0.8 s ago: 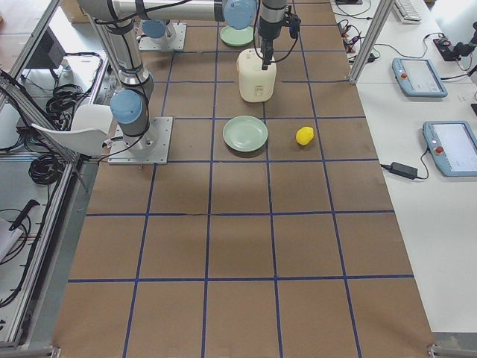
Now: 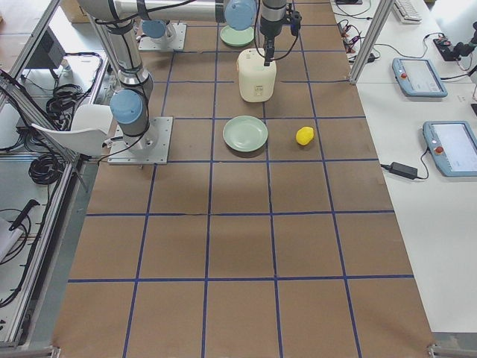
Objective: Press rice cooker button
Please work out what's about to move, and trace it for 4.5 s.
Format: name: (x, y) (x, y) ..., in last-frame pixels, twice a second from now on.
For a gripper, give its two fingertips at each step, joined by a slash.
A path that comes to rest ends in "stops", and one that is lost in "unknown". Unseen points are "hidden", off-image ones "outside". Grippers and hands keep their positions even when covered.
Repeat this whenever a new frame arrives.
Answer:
cream rice cooker lid: (256, 63) (256, 63) (256, 63) (256, 63) (256, 63) (256, 62) (256, 62) (256, 61) (255, 44) (255, 34)
robot gripper: (266, 66)/(268, 66) (265, 66)/(267, 66) (264, 66)/(266, 66) (262, 66)/(265, 66) (261, 67)/(263, 67) (260, 68)/(263, 68) (261, 67)/(263, 67) (262, 67)/(264, 67) (270, 56)/(272, 56) (274, 50)/(277, 50)

